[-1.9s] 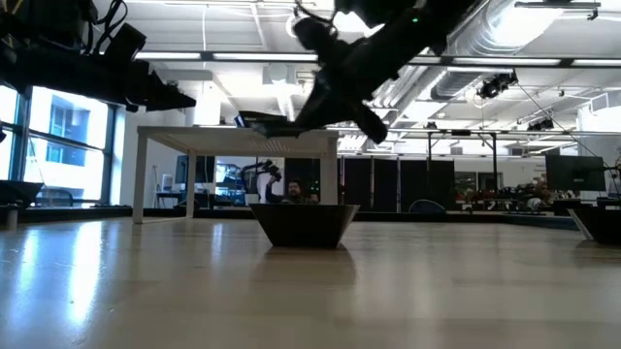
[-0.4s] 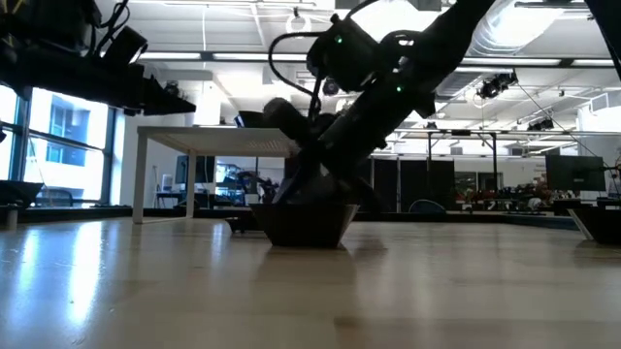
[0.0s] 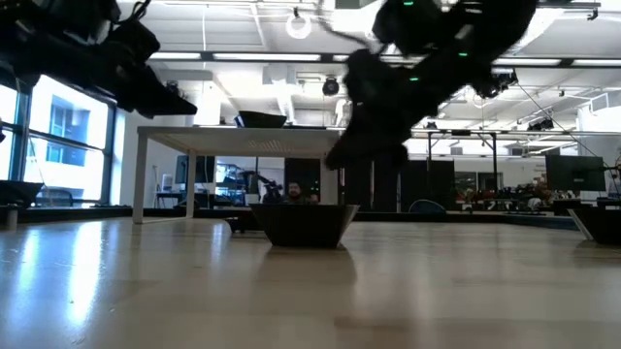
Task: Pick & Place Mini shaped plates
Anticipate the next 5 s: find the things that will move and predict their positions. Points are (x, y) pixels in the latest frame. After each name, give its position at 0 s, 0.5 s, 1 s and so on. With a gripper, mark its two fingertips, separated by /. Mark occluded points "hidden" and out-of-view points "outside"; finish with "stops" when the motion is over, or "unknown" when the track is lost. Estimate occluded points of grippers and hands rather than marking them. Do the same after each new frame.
small black square plate: (251, 225) (251, 225) (251, 225) (251, 225) (254, 224) (264, 179) (267, 115) (252, 118) (237, 122) (233, 127) hidden
robot's left gripper: (198, 109)/(198, 109) (219, 145)/(219, 145) (240, 187)/(239, 188) (251, 211)/(248, 215) (247, 226)/(246, 228) (258, 190)/(258, 190) (263, 62)/(263, 62) (235, 85)/(235, 85) (234, 112)/(234, 112) (236, 120)/(236, 120) (237, 131)/(237, 131)
robot's right gripper: (327, 163)/(327, 164) (387, 134)/(387, 135) (396, 135)/(396, 135) (397, 139)/(397, 139) (399, 141)/(399, 141) stops

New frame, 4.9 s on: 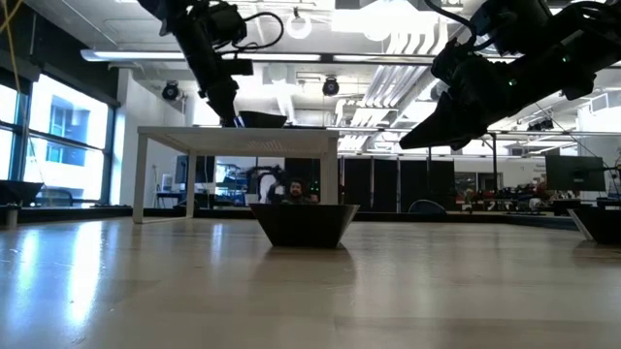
black angular bowl: (304, 225) (304, 225) (304, 225) (304, 225) (304, 225) (304, 225) (304, 225) (303, 225) (297, 221) (285, 223) (278, 224)
robot's left gripper: (236, 128)/(236, 128) (232, 128)/(234, 129) (238, 109)/(239, 109) (226, 99)/(226, 99) (191, 88)/(191, 88) (216, 148)/(218, 136) (255, 186)/(267, 175) (257, 210)/(273, 200) (262, 208)/(269, 203) (265, 207)/(266, 206) (255, 213)/(265, 205)

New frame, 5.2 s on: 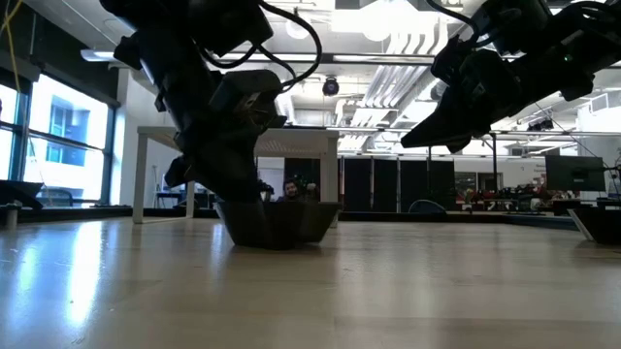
black angular bowl: (278, 224) (262, 167) (257, 90) (257, 98) (257, 103) (257, 106) (259, 114) (262, 119) stops
robot's left gripper: (255, 213)/(260, 209) (261, 147)/(261, 147) (244, 68)/(244, 68) (246, 92)/(246, 91) (250, 99)/(250, 99) (249, 100)/(250, 99) (252, 106)/(253, 106) (253, 112)/(257, 108) (246, 90)/(248, 87) (256, 77)/(256, 77) (238, 92)/(238, 92)
robot's right gripper: (402, 143)/(402, 143) (404, 145)/(404, 146) (404, 145)/(404, 146) (404, 145)/(404, 145) (404, 145)/(404, 146) (404, 145)/(404, 146) (404, 145)/(404, 146) (404, 145)/(404, 146) (406, 148)/(406, 149) (412, 150)/(412, 151) (488, 142)/(487, 145)

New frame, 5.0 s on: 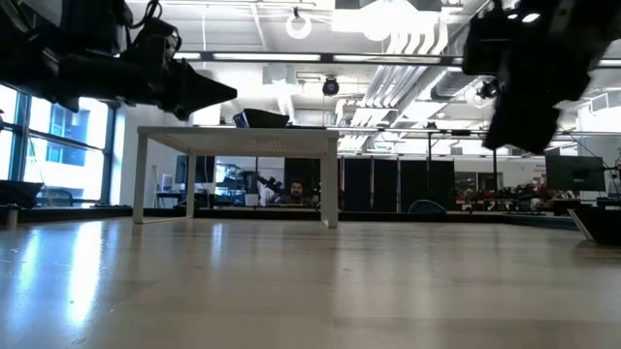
small black square plate: hidden hidden hidden (614, 259) (610, 259) (611, 262) (612, 265) (612, 267) (402, 146) (285, 197) (273, 211)
robot's right gripper: (488, 142)/(487, 145) outside outside outside outside outside outside outside (434, 138)/(434, 139) (306, 189)/(307, 190) (290, 214)/(291, 215)

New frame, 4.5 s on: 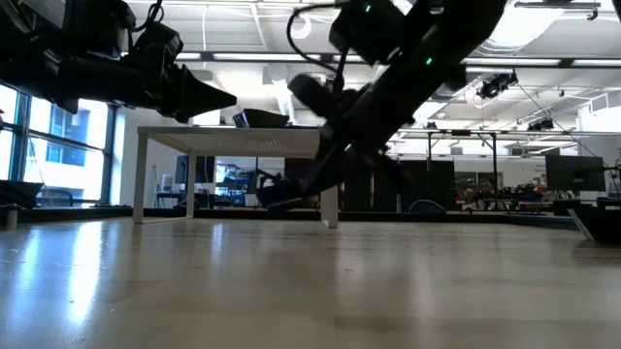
small black square plate: (285, 197) (273, 211) (261, 226) (261, 226) (261, 226) (261, 226) (259, 223) (285, 136) (279, 50) (242, 105) hidden
robot's left gripper: (238, 99)/(238, 99) (238, 100)/(238, 100) (237, 109)/(237, 109) (250, 142)/(250, 142) (260, 191)/(261, 191) (262, 218)/(263, 222) (257, 222)/(257, 222) (280, 132)/(280, 132) (278, 39)/(278, 39) (244, 96)/(244, 96) (236, 118)/(236, 118)
robot's right gripper: (306, 189)/(307, 190) (290, 214)/(291, 215) (276, 177)/(285, 186) (344, 145)/(344, 145) (381, 121)/(381, 121) (403, 110)/(403, 110) (404, 111)/(404, 111) stops

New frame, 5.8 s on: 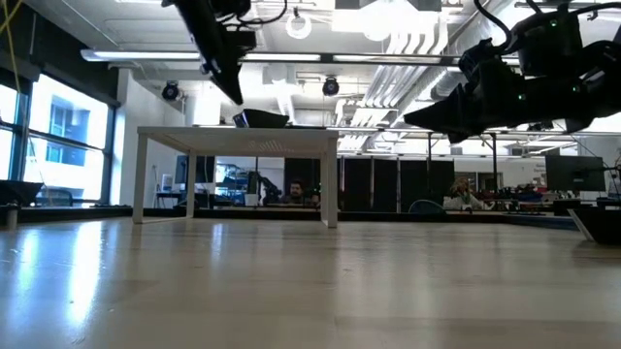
black angular bowl: (609, 226) (609, 226) (609, 226) (609, 226) (609, 226) (609, 225) (606, 221) (560, 205) (451, 193) (359, 209) (356, 214)
robot's right gripper: (405, 118)/(405, 118) (408, 134)/(408, 134) (416, 142)/(416, 143) (530, 161)/(529, 166) (614, 170)/(616, 172) outside outside (600, 195)/(600, 195) (437, 186)/(437, 186) (357, 201)/(357, 201) (362, 143)/(364, 145)

